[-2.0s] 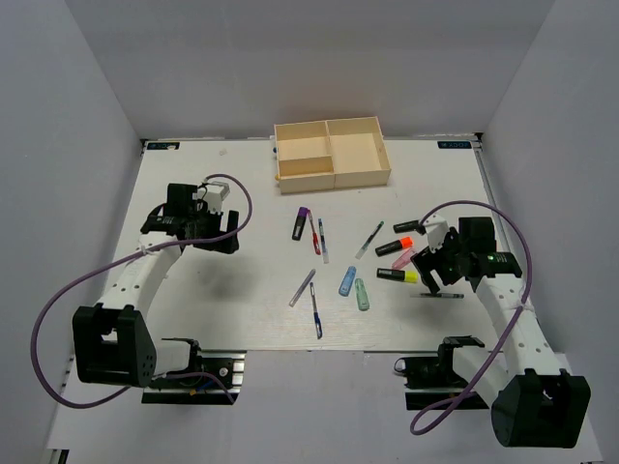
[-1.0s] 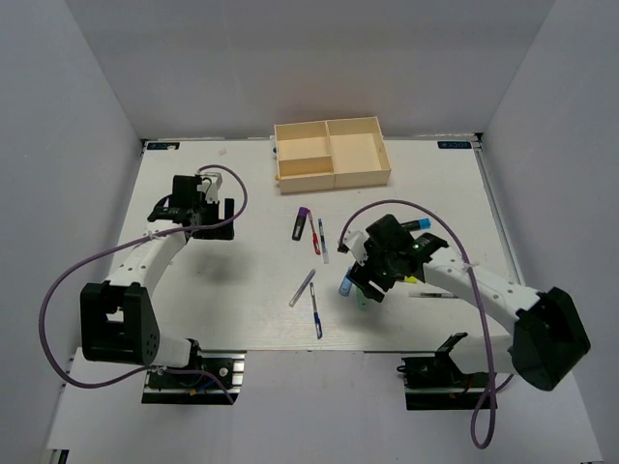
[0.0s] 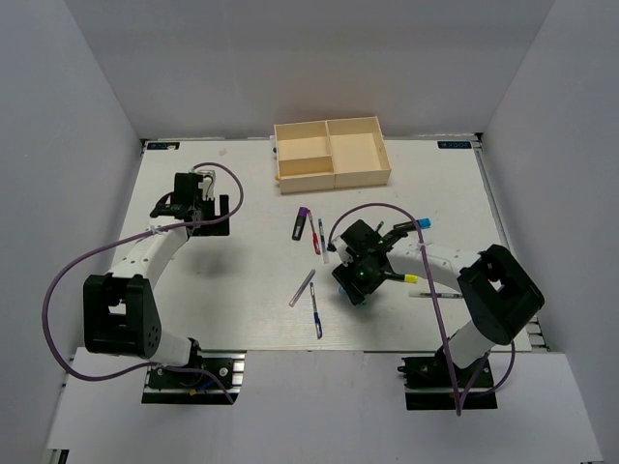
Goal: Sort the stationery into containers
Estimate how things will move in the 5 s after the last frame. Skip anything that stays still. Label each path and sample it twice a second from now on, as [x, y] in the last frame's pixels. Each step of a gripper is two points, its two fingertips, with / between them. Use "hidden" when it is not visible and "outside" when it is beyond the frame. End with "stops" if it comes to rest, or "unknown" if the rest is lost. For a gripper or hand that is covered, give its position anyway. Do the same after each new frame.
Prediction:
robot's left gripper: [194, 230]/[224, 230] [191, 229]/[221, 229] [197, 228]/[227, 230] [202, 214]/[231, 217] [203, 217]/[232, 219] [205, 218]/[234, 220] [215, 217]/[243, 219] [278, 208]/[298, 220] [326, 268]/[343, 287] [338, 272]/[353, 290] [339, 282]/[344, 288]
robot's right gripper: [353, 302]/[366, 290] [358, 296]/[363, 291] [352, 236]/[357, 229] [315, 146]/[318, 139] [313, 148]/[317, 142] [312, 161]/[315, 155] [309, 169]/[319, 149] [367, 141]/[387, 130] [418, 225]/[438, 220] [423, 229]/[444, 224] [422, 237]/[441, 233]

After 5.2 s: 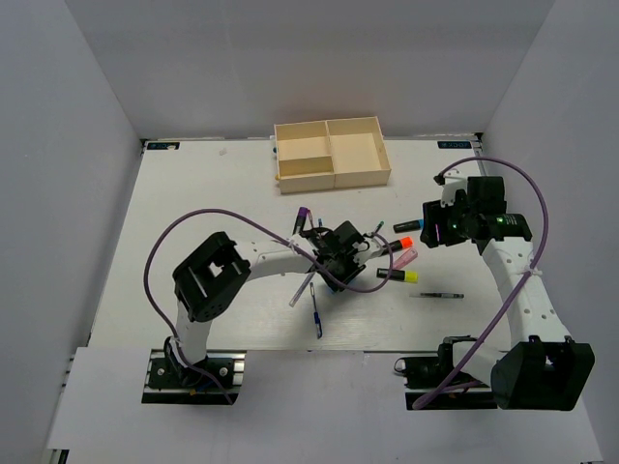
blue translucent correction tape: [339, 280] [351, 233] hidden hidden hidden hidden [300, 175] stops
robot's left gripper: [338, 282]/[343, 288] [343, 230]/[346, 237] [301, 166]/[305, 172] [295, 164]/[298, 171] [293, 159]/[299, 170] [294, 151]/[307, 165] [267, 177]/[291, 182] [257, 195]/[282, 196] [256, 196]/[282, 198] [256, 198]/[281, 200] [255, 201]/[280, 203]
robot's right gripper: [422, 237]/[440, 233] [419, 238]/[437, 233] [417, 239]/[434, 235] [413, 240]/[430, 237] [412, 241]/[428, 237] [415, 243]/[428, 238] [408, 258]/[424, 253] [400, 258]/[417, 262] [400, 258]/[418, 263] [401, 256]/[416, 259] [410, 254]/[418, 256]

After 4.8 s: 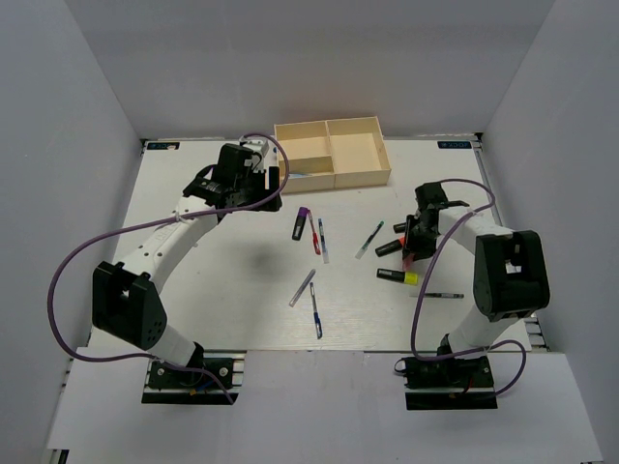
pink translucent correction tape: [409, 257] [421, 250] [421, 166] [339, 123] hidden hidden hidden hidden hidden hidden hidden
robot's left gripper: [255, 201]/[280, 203] [255, 201]/[281, 204] [263, 198]/[289, 205] [241, 182]/[267, 179] [239, 189]/[264, 185] [238, 188]/[263, 188] [248, 193]/[269, 196] [287, 224]/[306, 232] [289, 221]/[305, 228] [291, 220]/[305, 227] [286, 231]/[300, 237]
robot's right gripper: [406, 256]/[414, 258] [419, 252]/[427, 254] [419, 167]/[427, 166] [335, 124]/[342, 121] [306, 153]/[311, 148] [307, 164]/[315, 155] [311, 166]/[328, 153] [393, 163]/[416, 159] [410, 185]/[432, 184] stops

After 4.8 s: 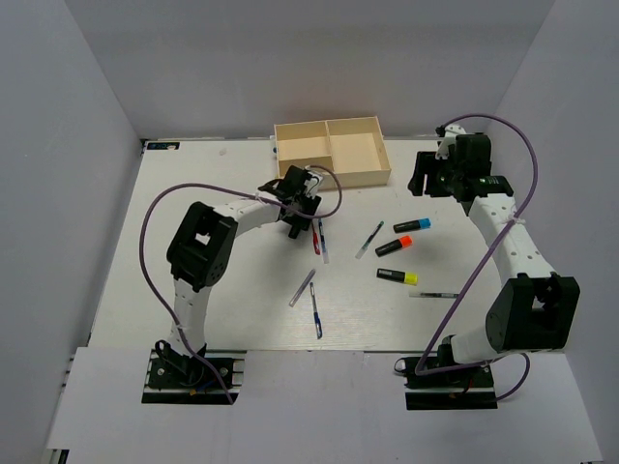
purple-capped highlighter: [299, 223] [299, 223] [299, 221] hidden hidden hidden hidden [309, 150] stops
robot's left gripper: [294, 220]/[307, 226] [284, 234]/[298, 239] [293, 228]/[301, 231] [291, 230]/[297, 235] [304, 146]/[310, 152] [291, 124]/[297, 129] [292, 132]/[301, 138] [292, 135]/[306, 143] [289, 149]/[303, 162] [297, 196]/[307, 207] [300, 200]/[309, 212]
robot's right gripper: [410, 185]/[431, 185] [410, 186]/[431, 186] [410, 188]/[429, 187] [409, 195]/[428, 195] [410, 199]/[428, 198] [411, 204]/[429, 203] [410, 210]/[429, 208] [412, 221]/[428, 216] [407, 274]/[418, 262] [404, 287]/[413, 273] [404, 285]/[412, 270]

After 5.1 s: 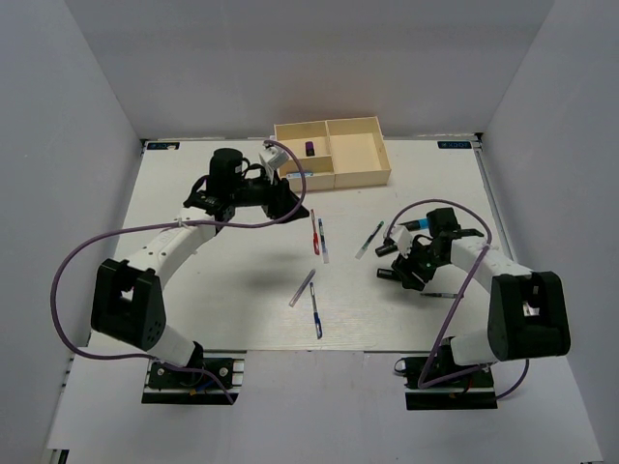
yellow-capped highlighter: [397, 276] [392, 271] [361, 250] [343, 240] [342, 242] [341, 244] [336, 236] [330, 227] [324, 218] [298, 130] [301, 136]
robot's left gripper: [301, 201]/[310, 213] [309, 224]/[317, 233] [316, 231]/[324, 233] [318, 238]/[325, 236] [314, 241]/[319, 235] [318, 233]/[323, 228] [319, 237]/[323, 233] [323, 239]/[326, 237] [313, 221]/[313, 220] [285, 123]/[286, 123] [299, 139]/[300, 139]
robot's right gripper: [404, 285]/[411, 270] [402, 278]/[405, 272] [365, 244]/[367, 236] [354, 250]/[356, 242] [357, 252]/[359, 244] [354, 253]/[355, 245] [351, 251]/[352, 243] [348, 250]/[350, 242] [344, 248]/[354, 223] [364, 200]/[384, 182] [374, 207]/[395, 192]

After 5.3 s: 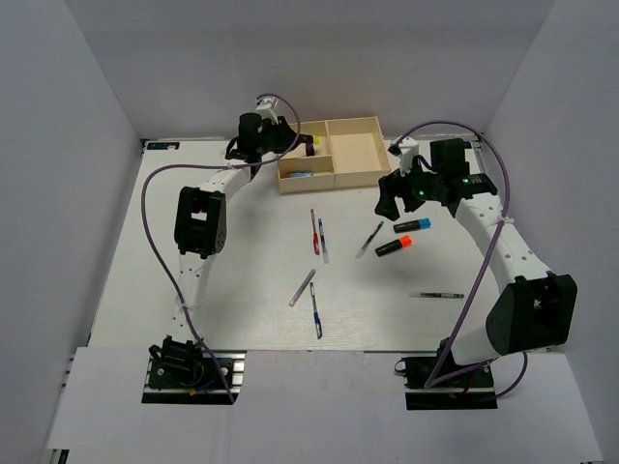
yellow-capped highlighter: [302, 139] [291, 153] stops
orange-capped highlighter: [394, 246] [394, 246] [394, 246] [394, 247] [393, 248] [376, 244] [348, 232] [340, 235] [336, 234] [322, 189] [306, 132]
robot's left gripper: [298, 139]/[303, 139] [284, 139]/[297, 139] [289, 149]/[299, 154] [294, 181]/[302, 183] [294, 187]/[303, 189] [301, 210]/[309, 209] [315, 221]/[322, 218] [323, 235]/[329, 233] [327, 236]/[328, 235] [311, 220]/[312, 220] [292, 116]/[294, 116]
robot's right gripper: [376, 210]/[397, 195] [385, 220]/[405, 206] [394, 247]/[404, 225] [394, 245]/[396, 224] [396, 254]/[395, 244] [377, 241]/[377, 233] [350, 237]/[350, 229] [344, 241]/[344, 232] [343, 240]/[343, 232] [358, 219]/[372, 193] [398, 206]/[421, 195]

